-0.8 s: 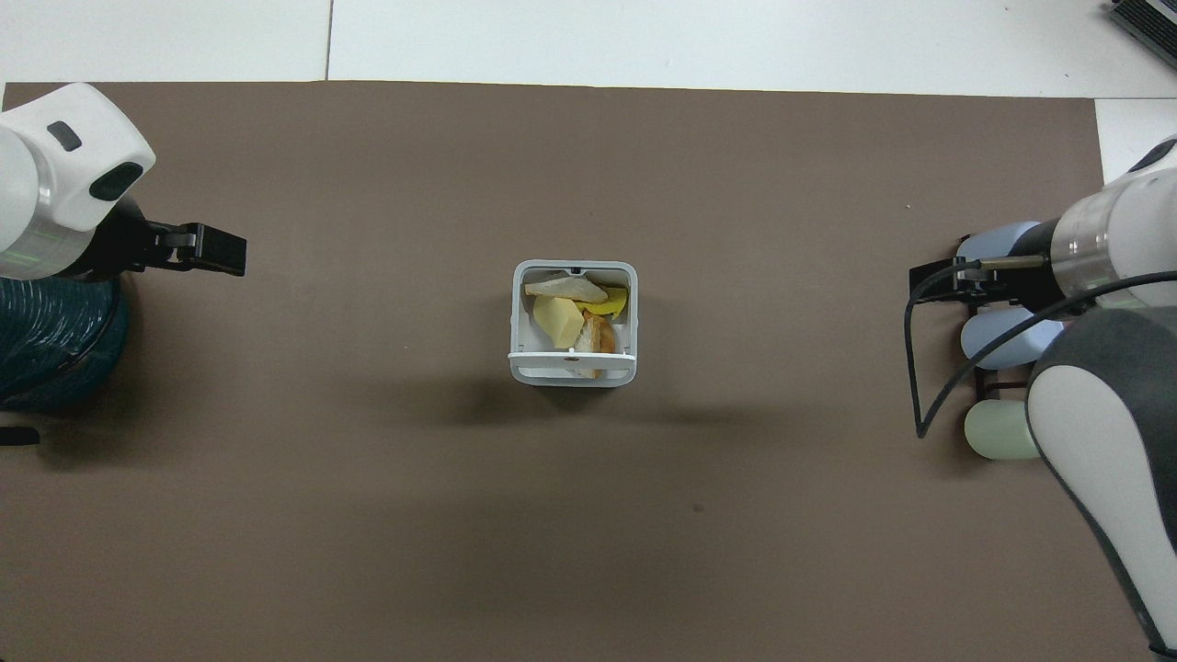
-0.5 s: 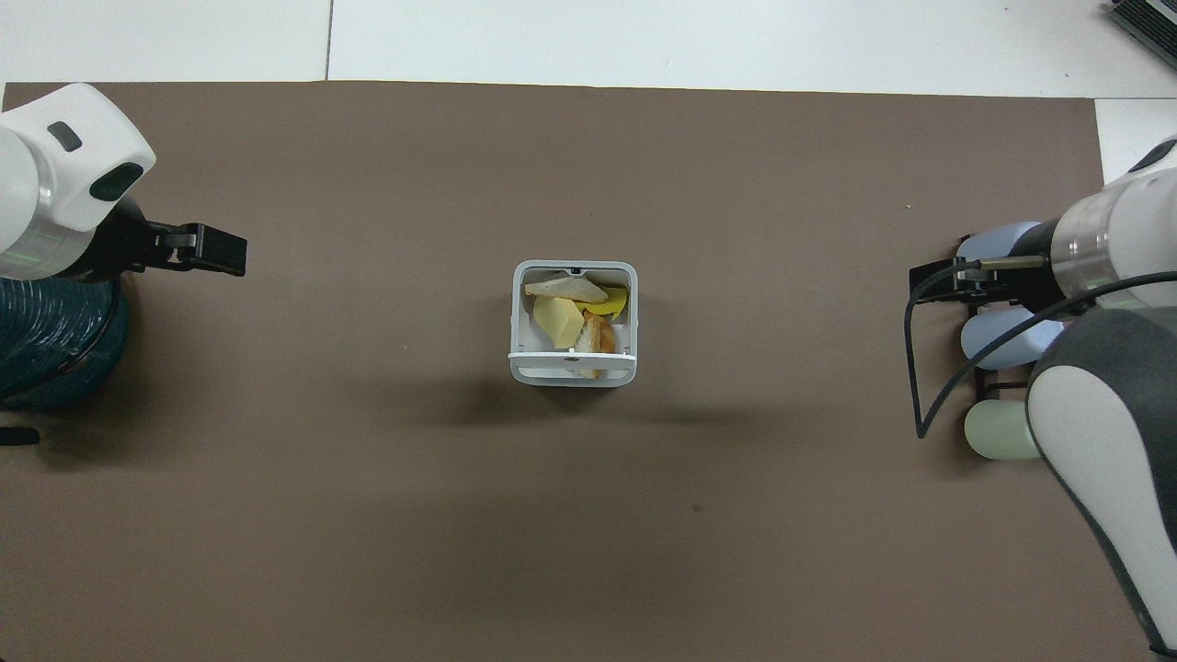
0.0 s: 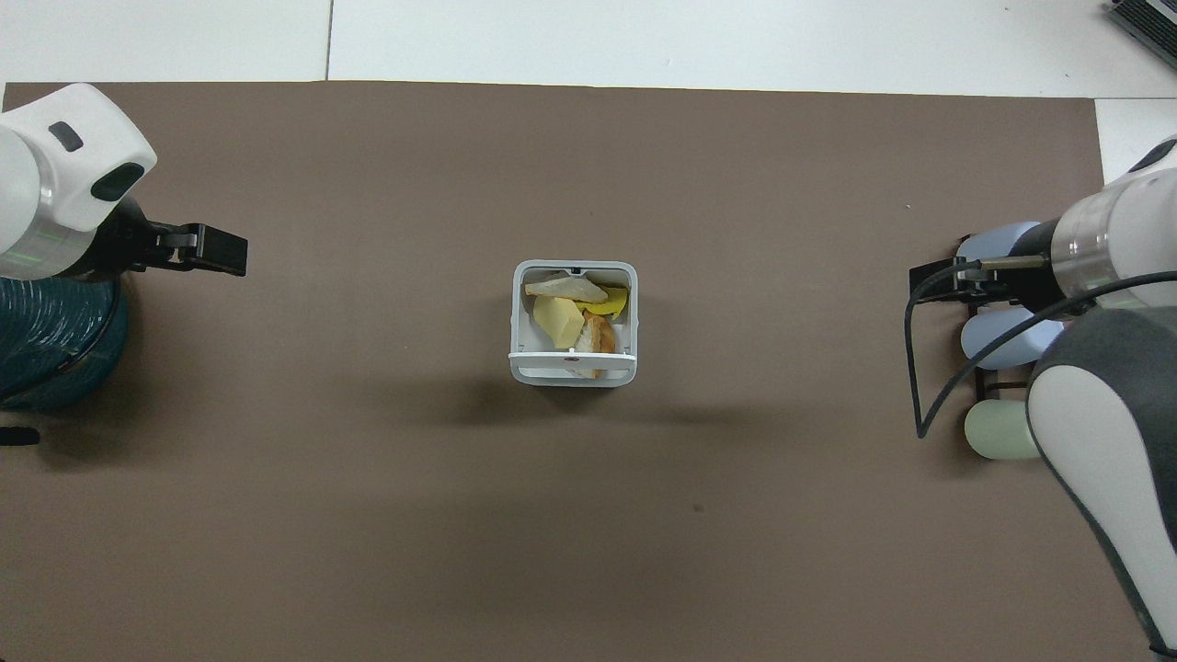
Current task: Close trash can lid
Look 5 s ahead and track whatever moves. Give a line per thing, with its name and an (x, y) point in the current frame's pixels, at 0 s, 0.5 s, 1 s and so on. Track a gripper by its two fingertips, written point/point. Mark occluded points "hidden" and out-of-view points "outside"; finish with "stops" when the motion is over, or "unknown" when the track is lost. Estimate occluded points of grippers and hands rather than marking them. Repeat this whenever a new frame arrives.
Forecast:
white trash can lid: (574, 366) (574, 366) (574, 366) (574, 366) (574, 352) (574, 330) stops
left gripper: (246, 250)/(245, 263) (271, 260)/(268, 273) (342, 306)/(340, 320) (476, 374)/(476, 388) (549, 361)/(551, 374) (561, 298)/(565, 311) (581, 288)/(585, 303) (609, 301)/(613, 316) (610, 292)/(613, 307) (576, 239)/(580, 253) (416, 203)/(416, 223)

